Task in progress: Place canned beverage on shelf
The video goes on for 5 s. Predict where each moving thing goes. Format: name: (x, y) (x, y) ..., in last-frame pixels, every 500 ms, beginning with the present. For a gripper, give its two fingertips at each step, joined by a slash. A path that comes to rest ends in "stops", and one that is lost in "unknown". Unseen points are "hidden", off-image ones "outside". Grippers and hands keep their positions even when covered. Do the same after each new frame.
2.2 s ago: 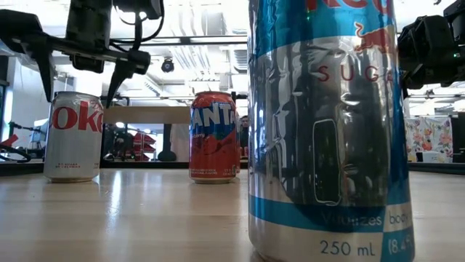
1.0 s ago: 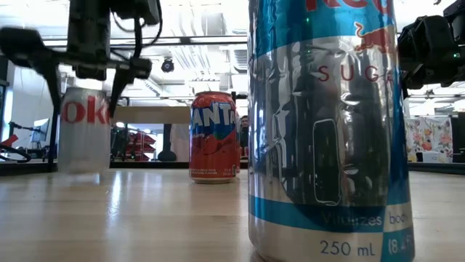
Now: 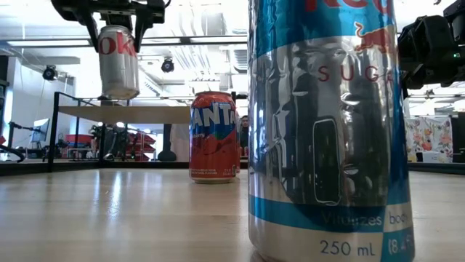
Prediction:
silver Diet Coke can: (118, 63) (131, 64) (122, 75) (113, 82) (111, 85) stops
robot's left gripper: (100, 52)/(134, 52) (113, 57)/(141, 54) (105, 68)/(130, 65) (97, 74)/(121, 72) (96, 76)/(120, 75) (93, 79)/(117, 78) (92, 79)/(118, 78) (92, 80)/(118, 80) (94, 81)/(120, 81) (97, 83)/(123, 83) (95, 89)/(124, 91)

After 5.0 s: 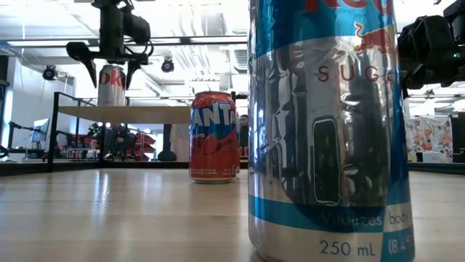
robot's left gripper: (95, 89)/(124, 91) (93, 79)/(124, 83) (93, 79)/(124, 83) (95, 86)/(126, 89) (99, 86)/(126, 89) (107, 86)/(130, 89) (105, 86)/(128, 88) (105, 90)/(127, 93) (106, 91)/(128, 94) (102, 89)/(127, 92) (95, 86)/(126, 87)

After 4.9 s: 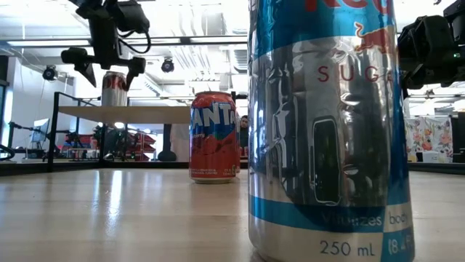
red Fanta can: (222, 141) (222, 141) (222, 141) (222, 141) (222, 141) (222, 141) (222, 141) (222, 141) (222, 141) (220, 140) (220, 121)
robot's left gripper: (96, 86)/(126, 89) (100, 87)/(132, 83) (116, 78)/(150, 68) (154, 67)/(194, 57) (186, 74)/(230, 66) (193, 96)/(237, 95) (195, 112)/(239, 112) (198, 121)/(241, 120) (202, 128)/(239, 127) (205, 127)/(236, 126) (206, 107)/(237, 104)

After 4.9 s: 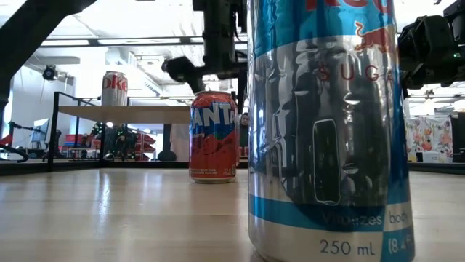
red Fanta can: (220, 130) (219, 86) (188, 73) (157, 69) (143, 79) (142, 84) (145, 85) (149, 86) stops
robot's left gripper: (207, 115)/(238, 113) (204, 76)/(234, 72) (188, 50)/(214, 43) (141, 60)/(162, 57) (131, 71)/(150, 68) (135, 78)/(153, 76) (140, 80)/(159, 79) (137, 80)/(162, 78) (133, 73)/(162, 76) (131, 82)/(162, 86) (131, 87)/(163, 88)

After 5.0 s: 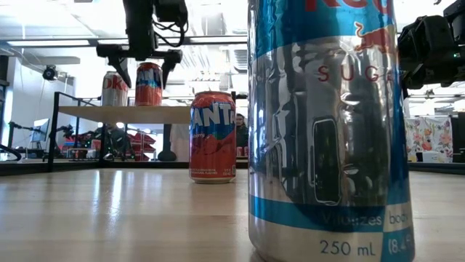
robot's left gripper: (131, 87)/(163, 88) (134, 93)/(165, 91) (140, 90)/(162, 89) (137, 89)/(159, 89) (137, 90)/(158, 90) (136, 94)/(157, 93) stops

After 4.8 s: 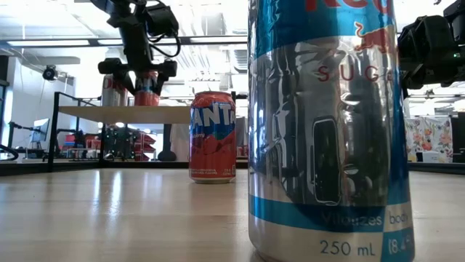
robot's left gripper: (135, 94)/(158, 94) (131, 93)/(158, 93) (116, 82)/(149, 81) (70, 75)/(110, 71) (32, 50)/(90, 45) (85, 32)/(143, 21) (147, 46)/(200, 37) (195, 51)/(248, 28) (243, 58)/(299, 24) (251, 88)/(309, 64) (261, 103)/(318, 85)

